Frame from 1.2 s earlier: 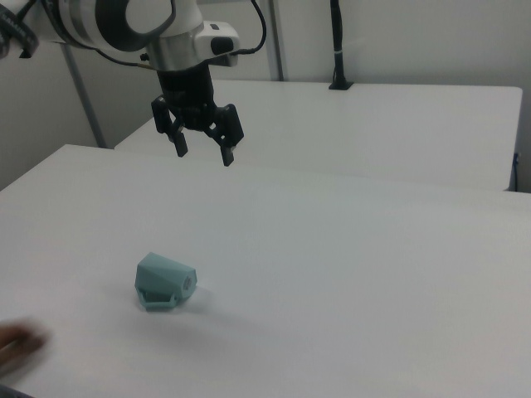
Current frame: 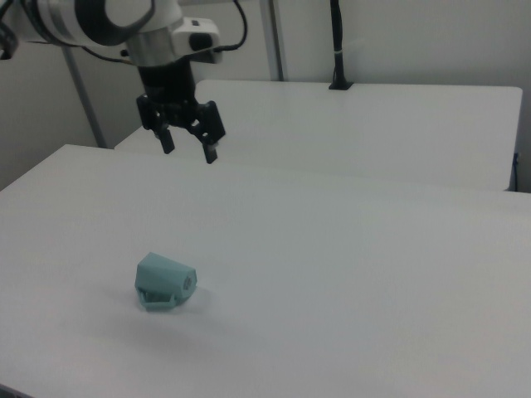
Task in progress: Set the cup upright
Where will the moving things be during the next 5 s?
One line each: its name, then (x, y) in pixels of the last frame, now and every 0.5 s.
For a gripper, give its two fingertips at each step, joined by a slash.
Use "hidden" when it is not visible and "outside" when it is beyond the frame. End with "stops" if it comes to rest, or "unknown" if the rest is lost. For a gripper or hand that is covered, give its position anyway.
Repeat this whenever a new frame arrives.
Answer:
teal mug: (164, 281) (164, 281) (164, 281) (164, 281) (164, 281) (164, 281) (164, 281) (165, 281) (165, 281) (166, 270) (168, 242)
gripper: (210, 159)/(171, 150) (149, 164)/(121, 167) (128, 193)/(112, 206) (123, 215)/(114, 235) (128, 235)/(121, 258) (142, 244)/(137, 268) (154, 248)/(149, 272) (161, 259)/(156, 279) (165, 264)/(165, 267) (167, 262)/(166, 265) (176, 231)/(175, 232)

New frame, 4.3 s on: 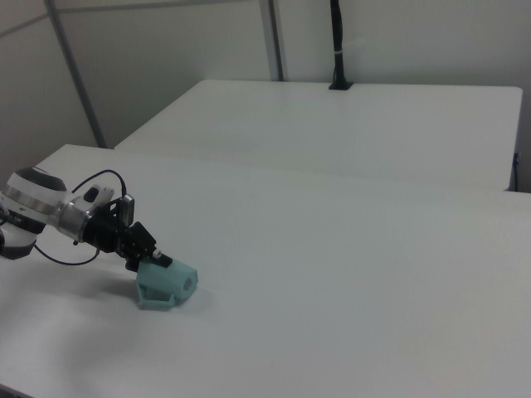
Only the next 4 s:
teal mug: (165, 281) (167, 253) (169, 225) (171, 228) (195, 235) (199, 246) (202, 252) stops
gripper: (165, 265)/(165, 267) (173, 243)/(172, 245) (179, 218)/(177, 219) (184, 229)/(182, 228) (211, 242)/(209, 240) (216, 255)/(213, 253) (216, 262)/(214, 260) (224, 253)/(206, 239) (221, 181)/(193, 164)

